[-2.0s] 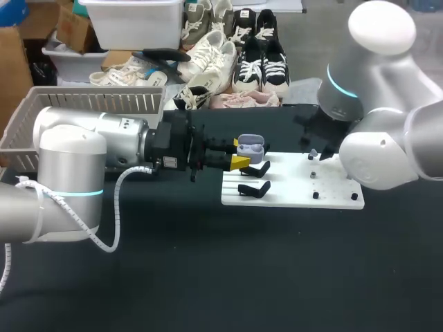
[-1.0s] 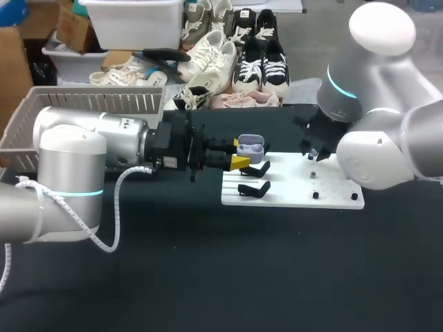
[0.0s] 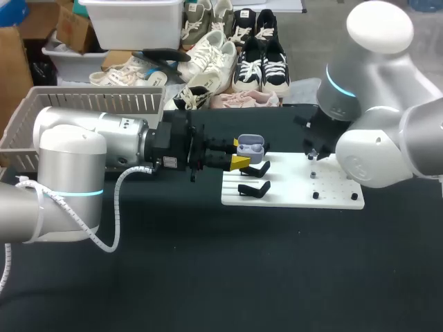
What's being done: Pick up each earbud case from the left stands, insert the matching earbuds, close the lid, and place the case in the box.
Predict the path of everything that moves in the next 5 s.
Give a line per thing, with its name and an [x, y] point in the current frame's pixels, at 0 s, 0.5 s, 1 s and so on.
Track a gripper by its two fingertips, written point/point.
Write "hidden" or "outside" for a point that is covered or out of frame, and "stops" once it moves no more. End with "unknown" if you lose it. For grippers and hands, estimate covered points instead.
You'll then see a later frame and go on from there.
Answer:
lavender earbud: [313, 154] [314, 153] [318, 149] [314, 133] [286, 117] [264, 118] [252, 122] [243, 128] [244, 131] [245, 131] [246, 134]
robot's right gripper: [310, 154]/[318, 157] [311, 152]/[317, 155] [319, 150]/[325, 152] [316, 129]/[323, 131] [278, 116]/[286, 116] [262, 118]/[270, 118] [246, 116]/[253, 115] [241, 130]/[248, 129] [241, 133]/[249, 132] stops

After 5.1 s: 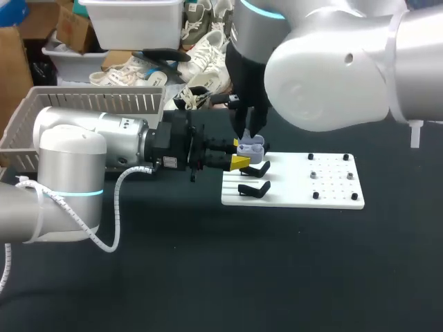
lavender earbud case: [251, 149] [251, 149] [251, 149] [251, 149] [251, 149] [251, 149] [251, 149] [251, 149] [251, 151] [248, 149] [228, 142]
lavender earbud: [246, 135] [246, 141] [246, 142] [246, 145] [245, 145] [245, 146] [244, 147] [244, 147] [244, 147] hidden hidden
robot's left gripper: [249, 151]/[248, 160] [249, 151]/[248, 160] [249, 151]/[248, 160] [249, 151]/[248, 160] [249, 151]/[248, 160] [249, 151]/[248, 160] [249, 151]/[248, 160] [249, 151]/[248, 160] [249, 151]/[248, 160] [249, 151]/[248, 160] [225, 136]/[225, 145]
robot's right gripper: [242, 136]/[249, 134] [242, 140]/[249, 139] [241, 143]/[248, 141] [242, 145]/[249, 144] [238, 146]/[249, 144] [245, 130]/[267, 128] [260, 118]/[290, 120] [257, 134]/[284, 134] [252, 141]/[282, 140] [260, 117]/[294, 118] [271, 112]/[317, 112]

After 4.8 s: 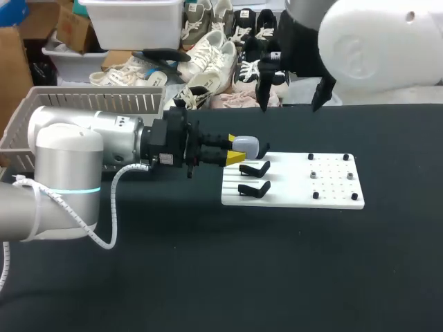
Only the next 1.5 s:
lavender earbud case: [246, 148] [200, 133] [155, 118] [119, 107]
robot's left gripper: [244, 145]/[243, 155] [191, 123]/[192, 132] [134, 108]/[138, 116] [110, 109]/[116, 115]

